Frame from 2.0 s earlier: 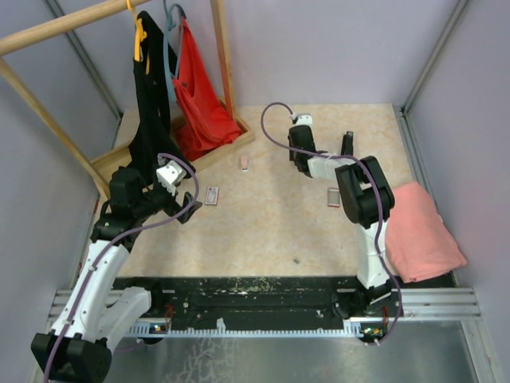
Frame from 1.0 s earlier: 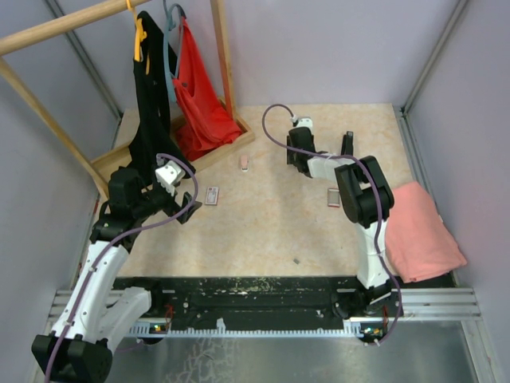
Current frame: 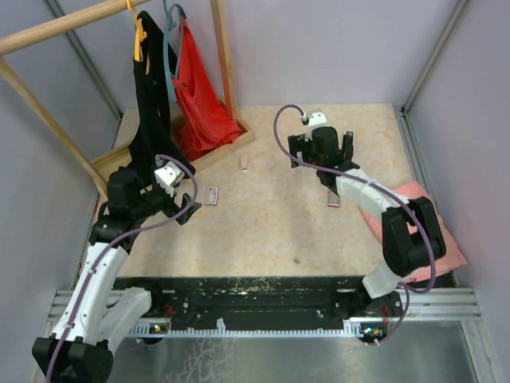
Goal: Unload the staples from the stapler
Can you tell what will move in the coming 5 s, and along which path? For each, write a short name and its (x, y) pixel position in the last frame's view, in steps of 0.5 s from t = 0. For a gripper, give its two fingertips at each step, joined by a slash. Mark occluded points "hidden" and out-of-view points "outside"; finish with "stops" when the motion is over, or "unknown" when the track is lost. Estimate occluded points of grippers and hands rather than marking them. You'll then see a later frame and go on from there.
small pink stapler: (245, 163) (245, 163) (245, 163) (245, 163) hidden hidden hidden hidden (253, 193) (253, 202) (252, 211)
left gripper: (201, 205)/(189, 194) (201, 205)/(188, 195) (199, 205)/(185, 195) (198, 205)/(184, 195) (198, 205)/(183, 195) (197, 205)/(183, 195) (197, 205)/(183, 196) (197, 206)/(182, 196) (198, 208)/(182, 198) (200, 215)/(183, 205) (201, 220)/(184, 210)
right gripper: (293, 167)/(314, 164) (288, 194)/(306, 188) (253, 173)/(270, 167) (238, 169)/(256, 165) (238, 172)/(252, 168) (240, 172)/(250, 168) (245, 175)/(252, 171) (250, 180)/(255, 175) (253, 191)/(257, 184) (254, 206)/(256, 198) (255, 216)/(254, 206)

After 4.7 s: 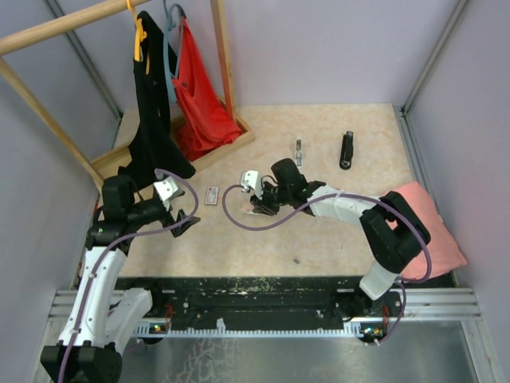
left gripper: (201, 219)/(184, 210) (201, 220)/(184, 211) (202, 221)/(185, 211) (210, 214)/(195, 201) (233, 209)/(226, 193) (253, 222)/(257, 203) (254, 227)/(257, 208) (253, 220)/(254, 209) (254, 209)/(255, 200) (258, 198)/(259, 189) (261, 200)/(261, 191)
right gripper: (254, 213)/(255, 205) (255, 218)/(254, 207) (256, 224)/(253, 210) (271, 213)/(263, 196) (302, 191)/(292, 172) (321, 187)/(308, 170) (323, 187)/(309, 169) (323, 188)/(308, 170) (319, 189)/(304, 173) (303, 191)/(290, 181) (284, 195)/(275, 187)

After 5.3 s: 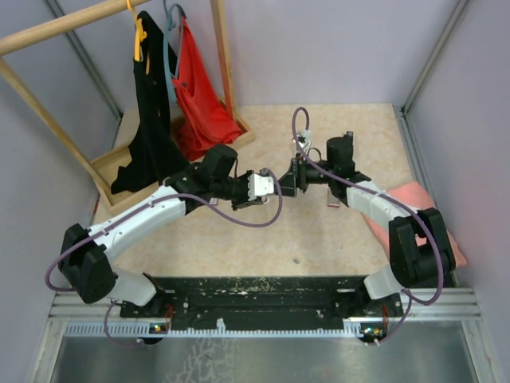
small pink stapler: (261, 197) (261, 197) (260, 197) (257, 198) (255, 201) (254, 204) (253, 210) (252, 213) stops
left gripper: (262, 202)/(263, 192) (263, 202)/(264, 192) (263, 203)/(264, 192) (262, 203)/(262, 192) (260, 206)/(261, 195) (259, 210)/(261, 198) (258, 217)/(259, 204) (258, 219)/(259, 206) (258, 220)/(260, 207) (258, 220)/(261, 209) (254, 222)/(260, 202)
right gripper: (281, 196)/(273, 188) (277, 199)/(269, 192) (269, 202)/(273, 192) (270, 208)/(275, 196) (270, 211)/(270, 200) (268, 214)/(264, 204) (266, 220)/(259, 210) (262, 229)/(257, 215) (260, 234)/(257, 219) stops

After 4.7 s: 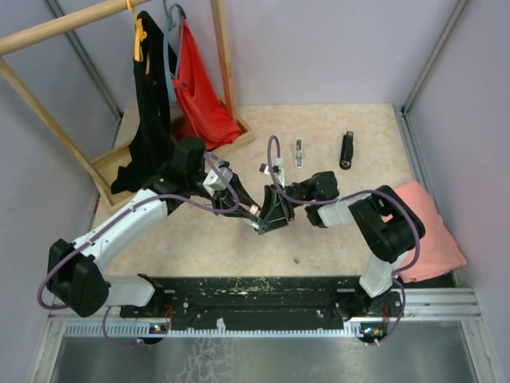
small pink stapler: (253, 216) (250, 216) (246, 216) (245, 216) (248, 213) (251, 207) (255, 201) stops
left gripper: (258, 220)/(261, 209) (252, 223)/(260, 197) (245, 222)/(255, 187) (243, 209)/(243, 183) (245, 201)/(238, 185) (248, 205)/(241, 187) (251, 209)/(245, 190) (254, 205)/(251, 192) (256, 202)/(253, 193) (255, 201)/(254, 193) (259, 207)/(257, 197)
right gripper: (259, 234)/(257, 223) (257, 232)/(256, 222) (254, 229)/(253, 220) (254, 227)/(255, 217) (258, 223)/(259, 213) (261, 217)/(262, 207) (264, 211)/(265, 201) (264, 211)/(266, 202) stops

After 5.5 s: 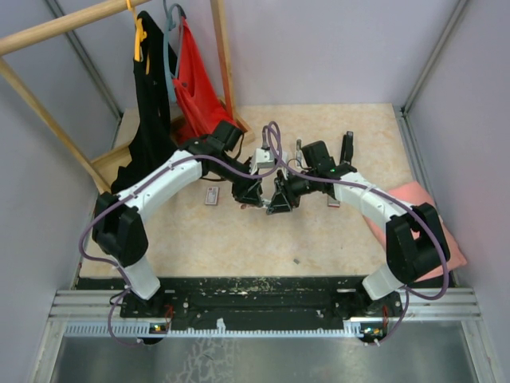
small pink stapler: (256, 205) (255, 206) (255, 207) (256, 206) (256, 204) (255, 205) (251, 202) hidden hidden (264, 215) (273, 221)
left gripper: (260, 207)/(259, 199) (260, 208)/(260, 200) (260, 207)/(260, 200) (260, 206)/(260, 199) (261, 204)/(261, 197) (256, 205)/(256, 198) (249, 203)/(251, 197) (242, 203)/(244, 197) (248, 207)/(252, 206) (260, 212)/(264, 217) (269, 216)/(273, 223)
right gripper: (267, 215)/(269, 206) (267, 216)/(269, 207) (268, 217)/(269, 207) (268, 216)/(270, 207) (270, 211)/(274, 202) (281, 197)/(289, 188) (289, 186)/(304, 187) (295, 180)/(313, 188) stops

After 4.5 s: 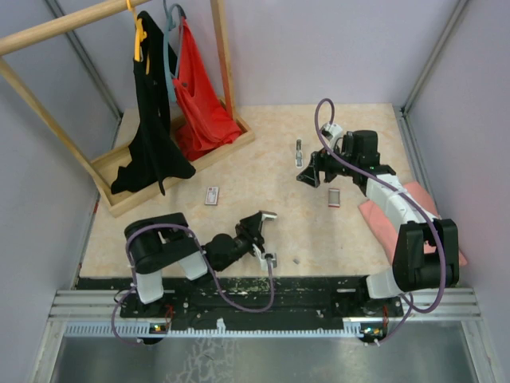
small pink stapler: (264, 215) (272, 221) (266, 222) (267, 203) (265, 199) (262, 191) (264, 199) (269, 201) hidden (259, 221) (260, 223)
left gripper: (260, 212)/(264, 217) (269, 216)/(272, 223) (262, 216)/(266, 223) (262, 199)/(266, 205) (258, 195)/(263, 200) (254, 187)/(259, 192) (257, 194)/(262, 199) (264, 196)/(267, 202) (260, 207)/(262, 209) (256, 221)/(260, 215) (257, 224)/(261, 218)
right gripper: (296, 178)/(315, 188) (296, 179)/(316, 188) (296, 178)/(316, 187) (296, 177)/(316, 187) (296, 179)/(315, 188) (290, 182)/(311, 191) (269, 194)/(289, 201) (284, 183)/(305, 194) (292, 191)/(308, 191) (294, 215)/(293, 183) (289, 238)/(277, 203)

